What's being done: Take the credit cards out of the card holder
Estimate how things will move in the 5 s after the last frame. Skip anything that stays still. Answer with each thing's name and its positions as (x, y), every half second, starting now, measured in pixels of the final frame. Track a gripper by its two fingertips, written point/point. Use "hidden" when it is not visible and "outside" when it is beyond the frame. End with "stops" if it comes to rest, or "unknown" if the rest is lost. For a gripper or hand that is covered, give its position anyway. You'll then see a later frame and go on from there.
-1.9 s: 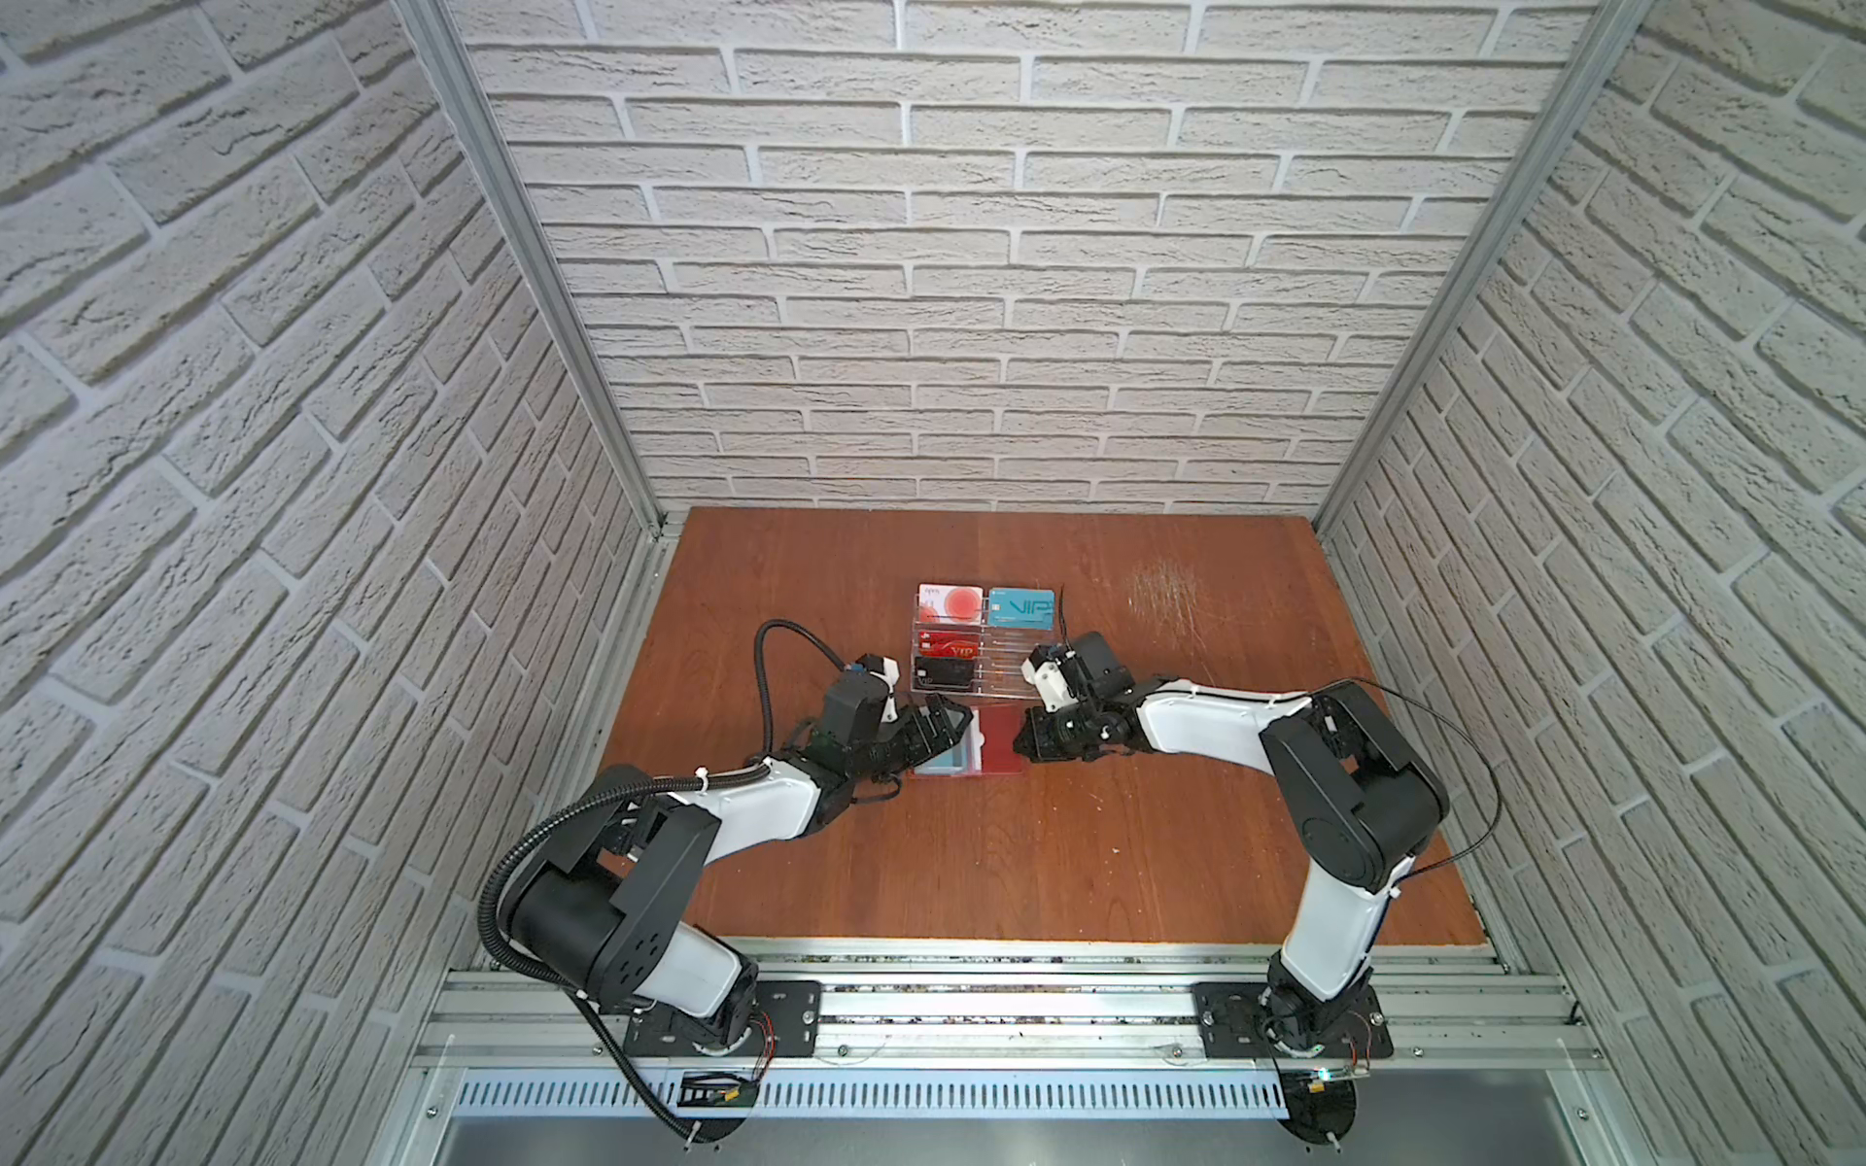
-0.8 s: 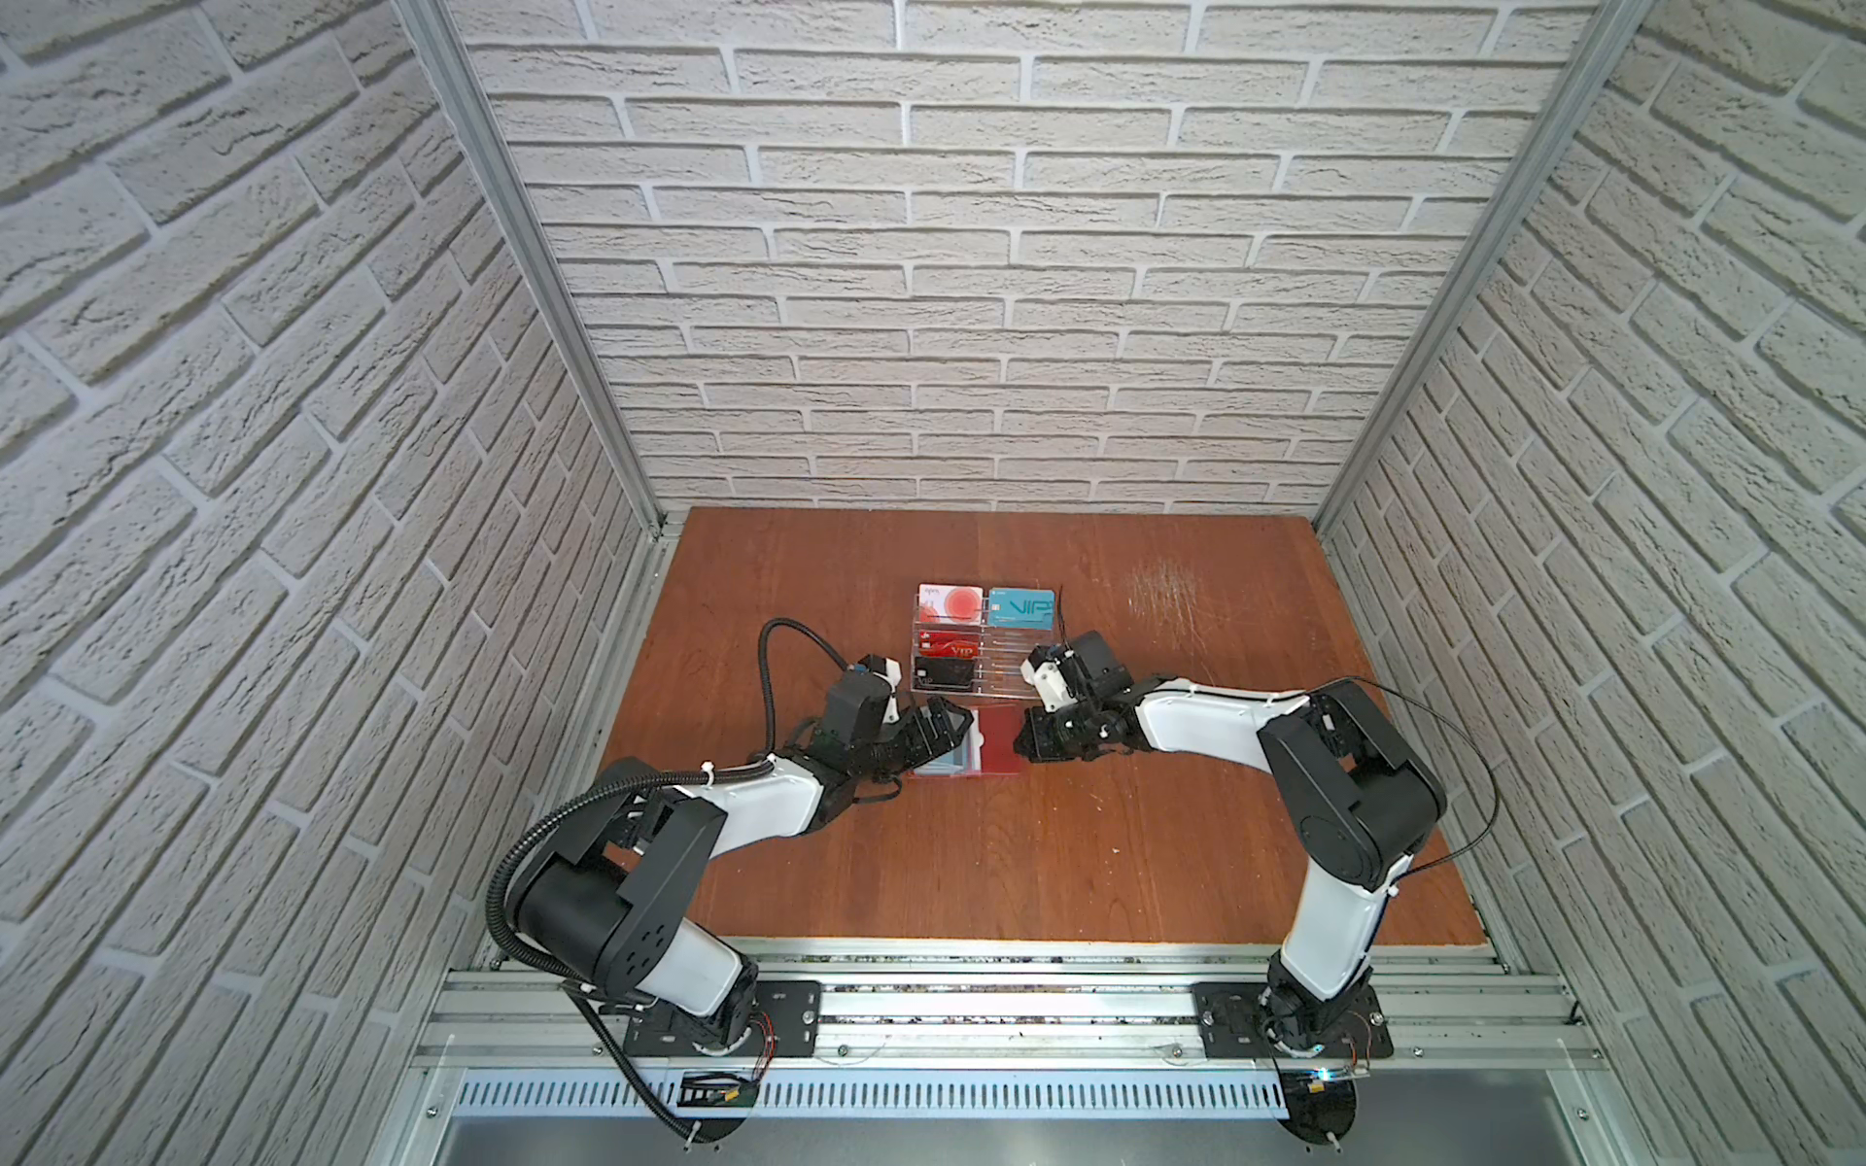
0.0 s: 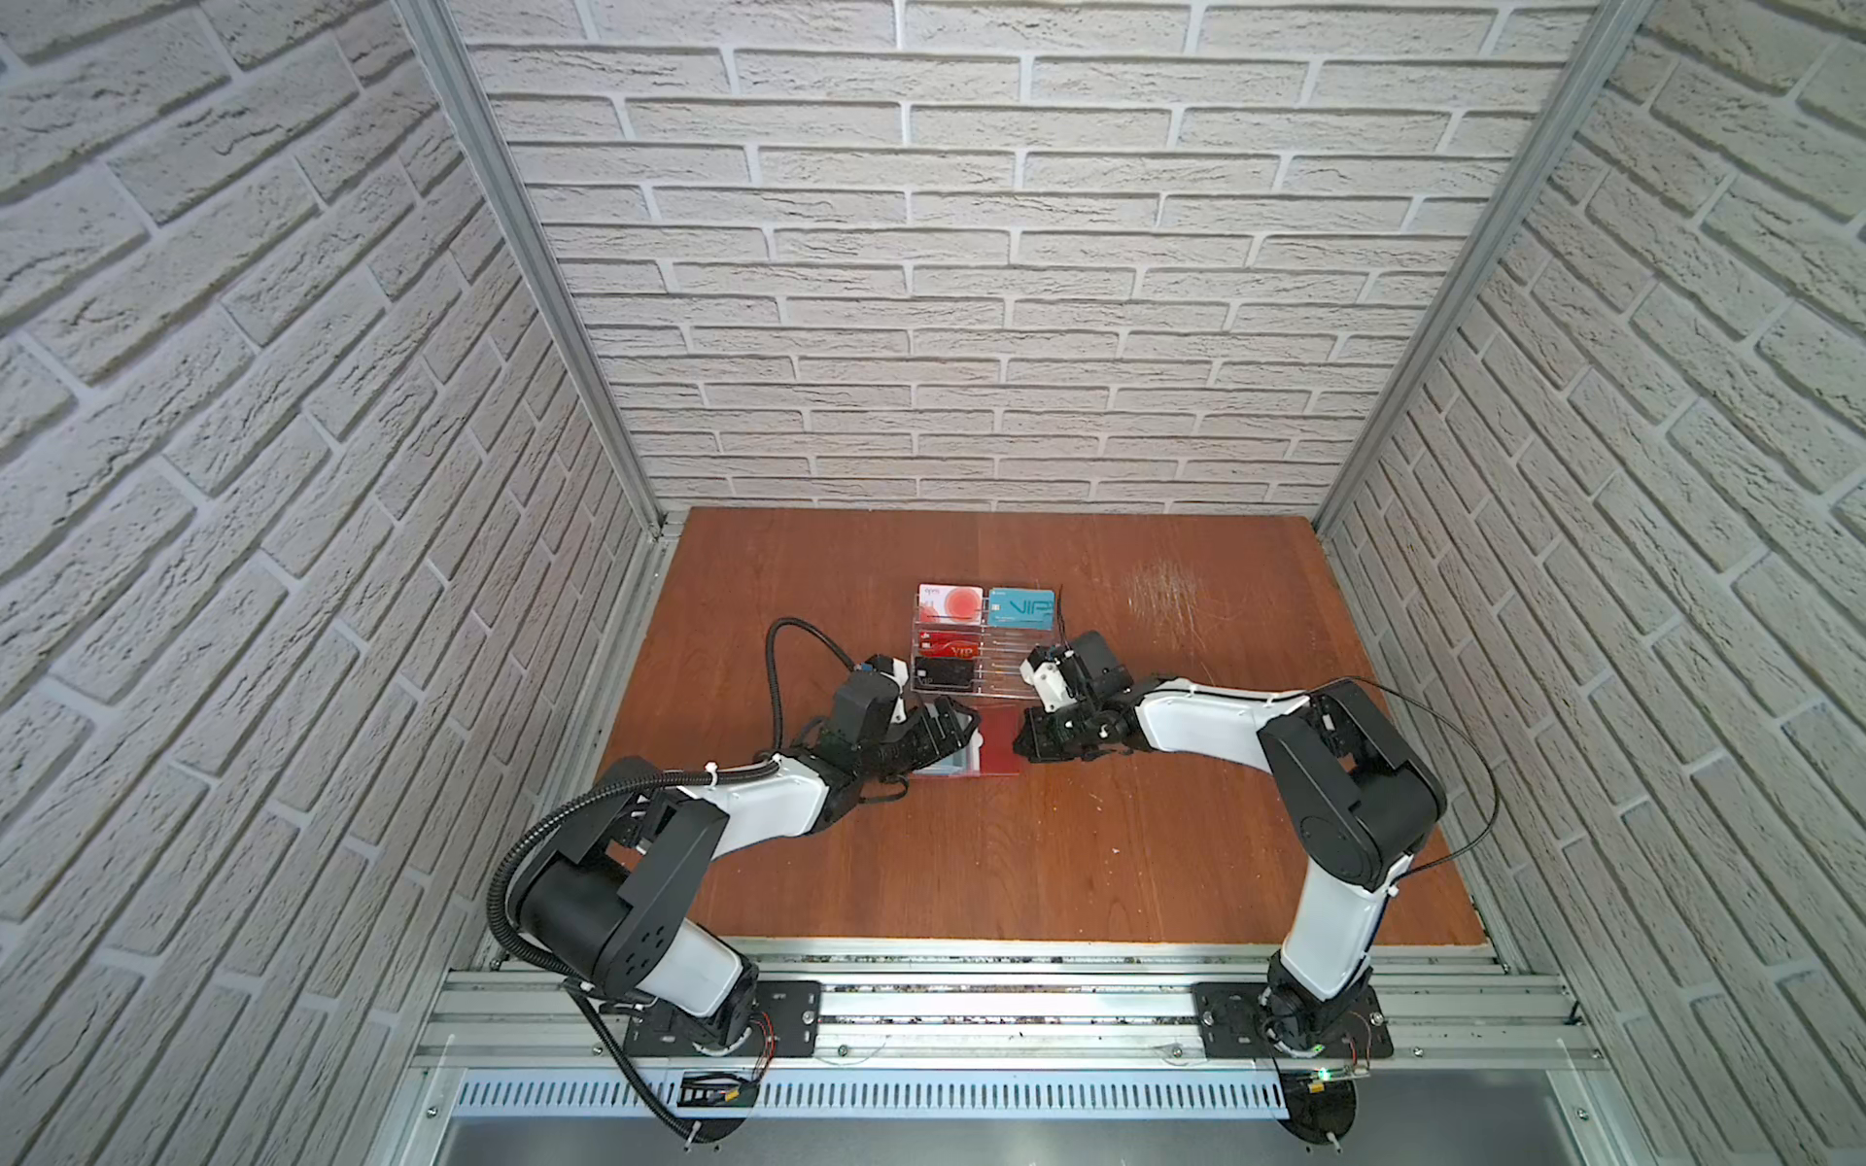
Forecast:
left gripper: (977, 717)/(956, 746) (985, 709)/(965, 740) (997, 701)/(975, 733) (1009, 696)/(980, 731) (994, 695)/(965, 730) (965, 700)/(937, 735) (936, 704)/(909, 739) (927, 705)/(901, 740) stops
right gripper: (1015, 743)/(1023, 755) (1010, 743)/(1019, 755) (1007, 741)/(1015, 751) (1015, 728)/(1024, 739) (1011, 723)/(1021, 735) (981, 726)/(993, 739) (951, 728)/(965, 743) (933, 726)/(951, 740) stops

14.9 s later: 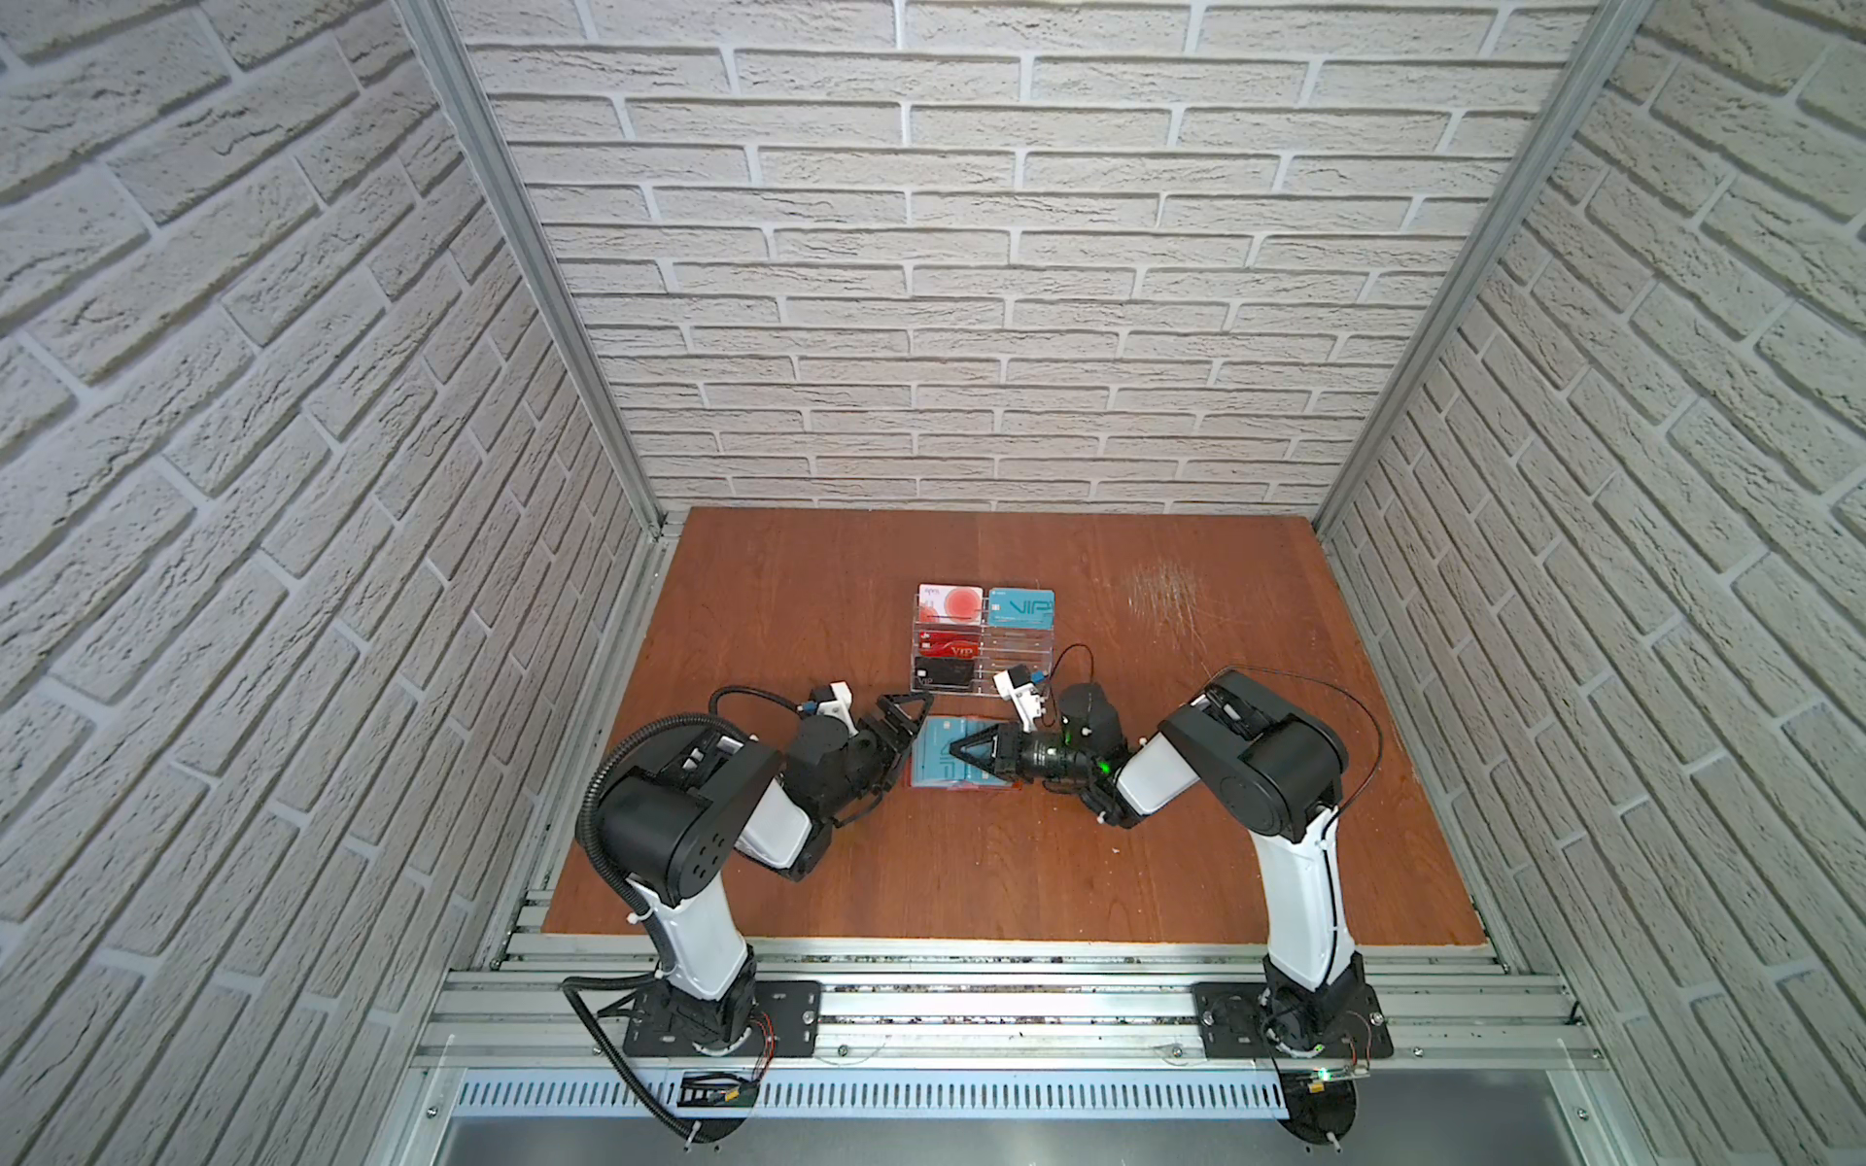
teal credit card: (936, 752) (938, 752) (941, 752) (948, 750) (960, 747) (975, 741) (993, 736) (1039, 692) (1087, 640) (1065, 614) (1035, 604)
left gripper: (930, 697)/(907, 740) (930, 697)/(907, 740) (930, 697)/(907, 740) (930, 697)/(907, 740) (930, 697)/(907, 740) (933, 702)/(909, 743) (940, 705)/(914, 746) (957, 688)/(932, 725) (974, 666)/(951, 698) (981, 667)/(963, 699) (994, 659)/(977, 693)
right gripper: (948, 746)/(953, 755) (952, 744)/(958, 753) (956, 743)/(962, 752) (963, 742)/(967, 750) (975, 738)/(977, 747) (989, 737)/(992, 744) (1008, 728)/(1011, 736) (1052, 685)/(1056, 696) (1098, 635)/(1104, 647) (1065, 603)/(1074, 614) (1040, 591)/(1048, 598)

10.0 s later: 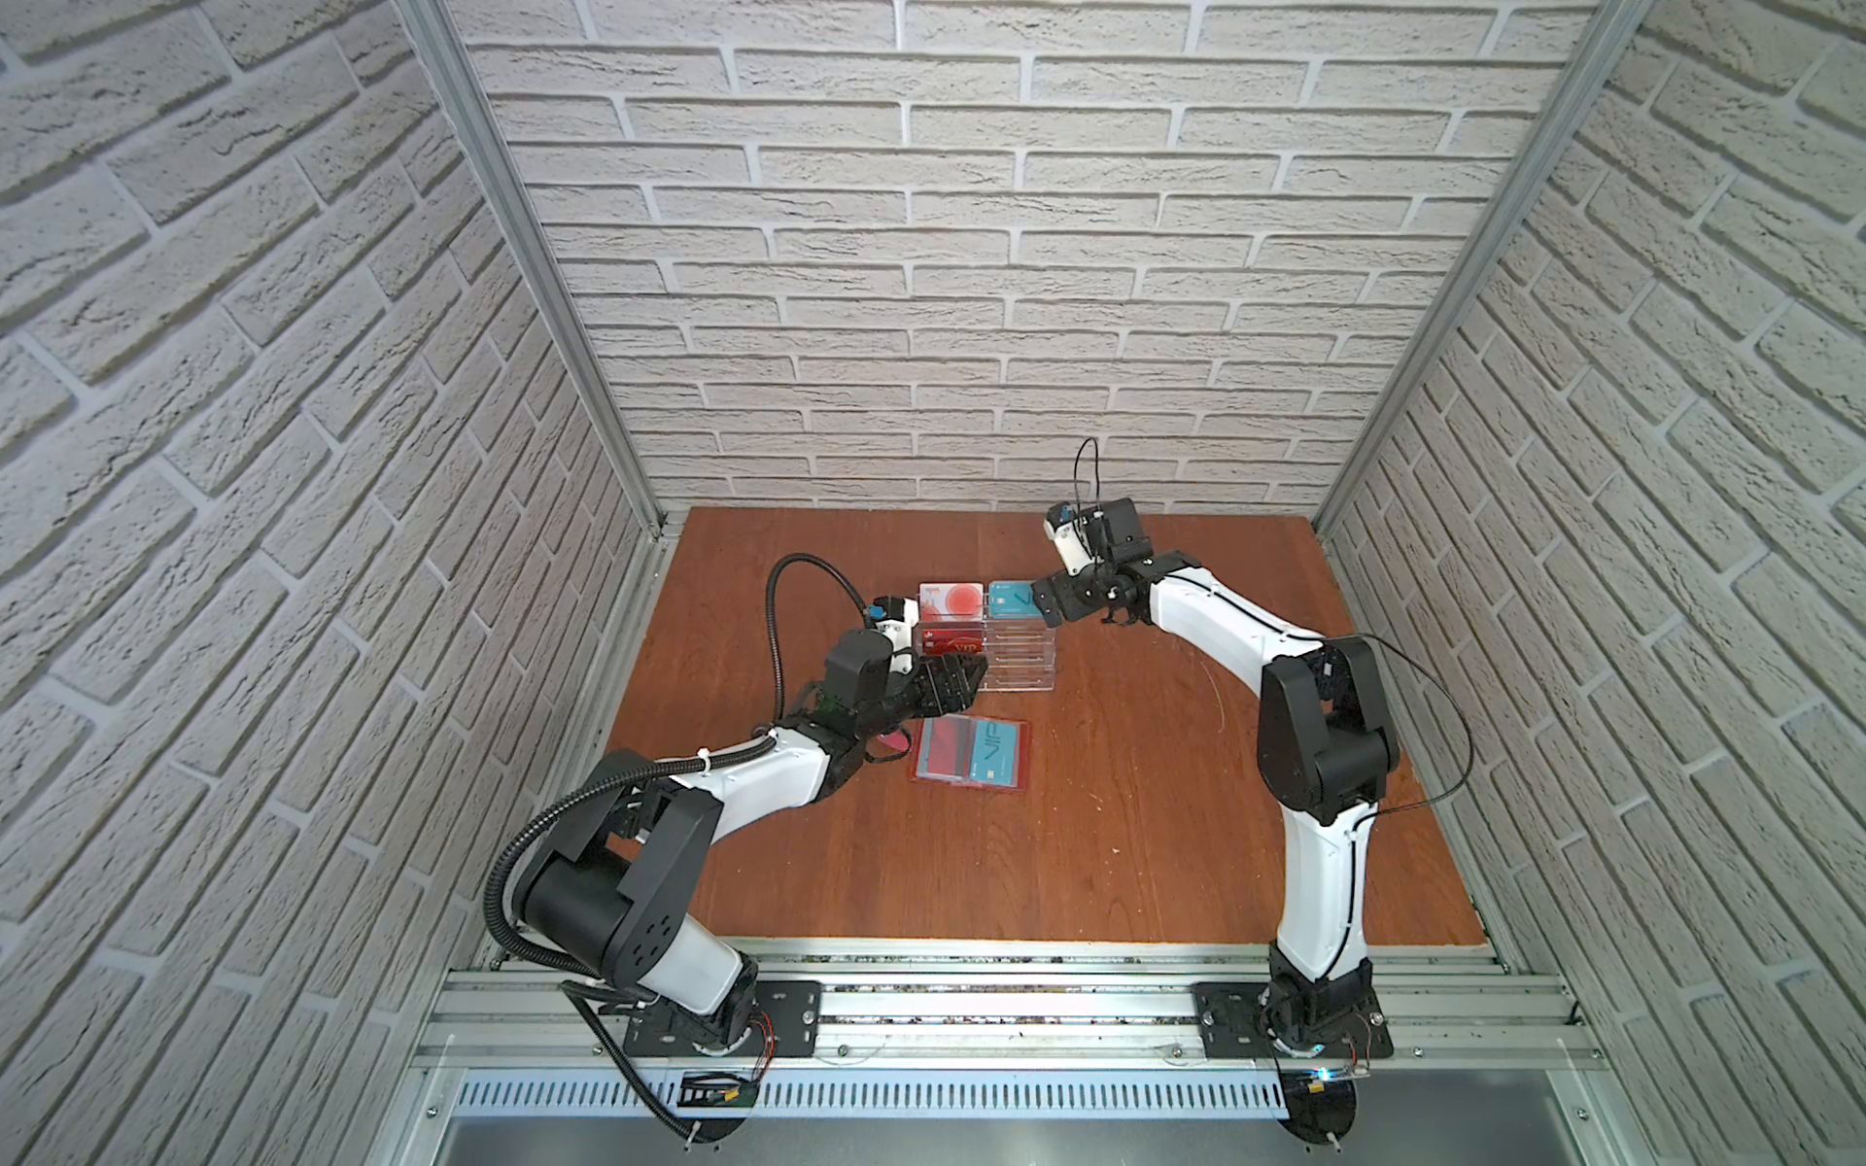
left gripper: (988, 659)/(971, 700) (988, 659)/(971, 700) (991, 685)/(972, 727) (994, 711)/(974, 755) (994, 713)/(974, 755) (990, 722)/(968, 763) stops
right gripper: (1032, 589)/(1050, 624) (1029, 598)/(1047, 633) (1089, 640)/(1095, 679) (1149, 682)/(1143, 726) (1074, 704)/(1070, 737) (1021, 725)/(1020, 747) (1001, 738)/(1006, 751) stops

